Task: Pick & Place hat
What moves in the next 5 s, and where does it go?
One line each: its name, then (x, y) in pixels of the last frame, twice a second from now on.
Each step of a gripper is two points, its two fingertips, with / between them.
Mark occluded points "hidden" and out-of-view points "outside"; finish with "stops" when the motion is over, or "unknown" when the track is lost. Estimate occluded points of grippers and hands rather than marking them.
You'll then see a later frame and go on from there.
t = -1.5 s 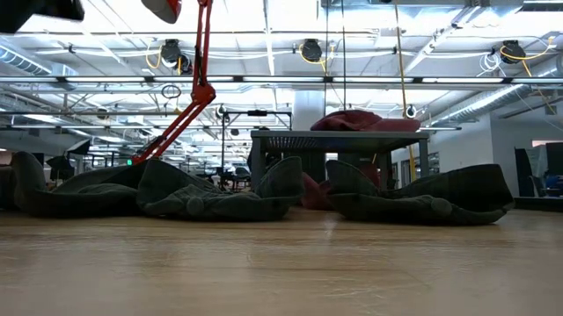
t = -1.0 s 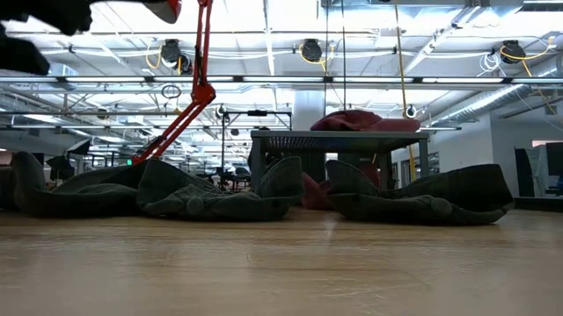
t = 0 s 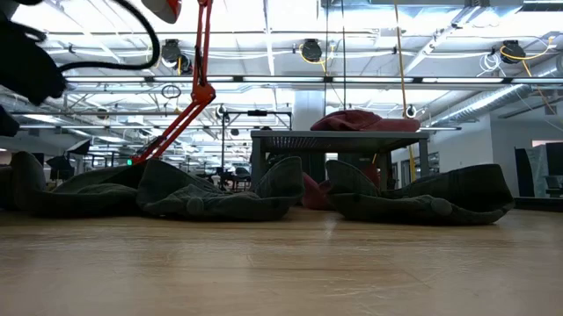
dark red cap: hidden hidden hidden (70, 76) (148, 52) (206, 45) (253, 34) (273, 32) (288, 32) (301, 29) (309, 19)
robot's left gripper: outside outside outside (84, 30)/(84, 30) outside outside outside outside outside outside outside

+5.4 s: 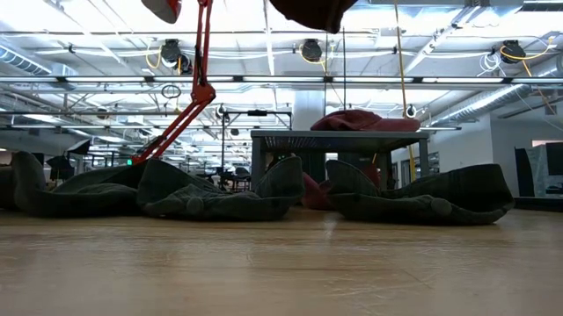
dark red cap: (315, 11) (299, 8) (283, 6) (267, 4) hidden hidden hidden hidden hidden hidden hidden

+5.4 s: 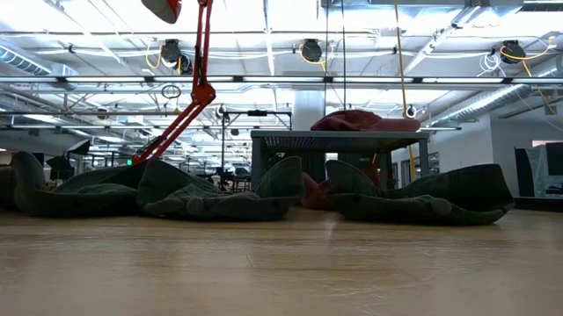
dark red cap: hidden hidden hidden hidden hidden hidden hidden (361, 9) (363, 23) (365, 38) (365, 63)
robot's left gripper: outside outside outside outside outside outside outside outside outside outside (369, 7)/(370, 5)

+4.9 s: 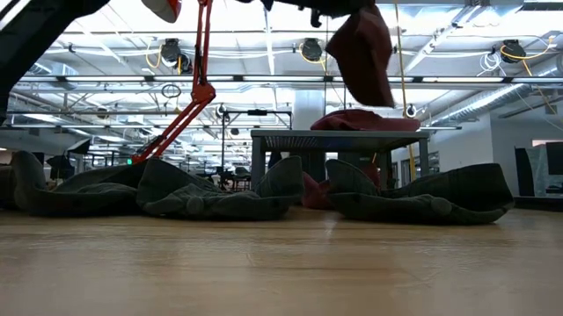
dark red cap: (362, 55) (371, 87) (374, 104) (374, 108) stops
robot's left gripper: (368, 4)/(370, 2) (362, 53)/(363, 52) (343, 81)/(345, 81) (335, 98)/(342, 97) (316, 84)/(333, 86) (309, 71)/(328, 70) (298, 86)/(320, 78) (283, 108)/(309, 100) (278, 149)/(311, 136) (290, 165)/(318, 155) (305, 191)/(331, 180)

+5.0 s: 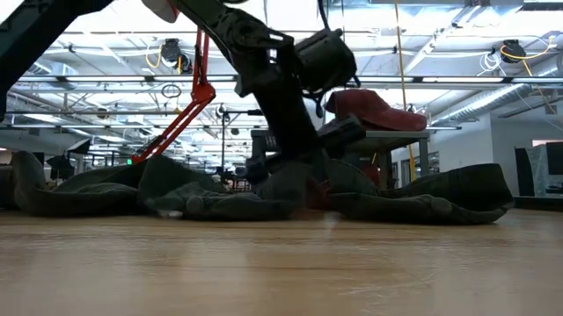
dark red cap: (334, 188) (332, 187) (320, 166) (310, 124) (299, 73) (283, 19) hidden hidden hidden hidden hidden
dark green cap: (420, 196) (420, 196) (427, 195) (466, 186) (482, 186) (472, 197) stops
robot's left gripper: (305, 191)/(331, 180) (316, 190)/(323, 187) (322, 129)/(322, 129) (340, 70)/(341, 70) outside outside outside outside outside outside outside

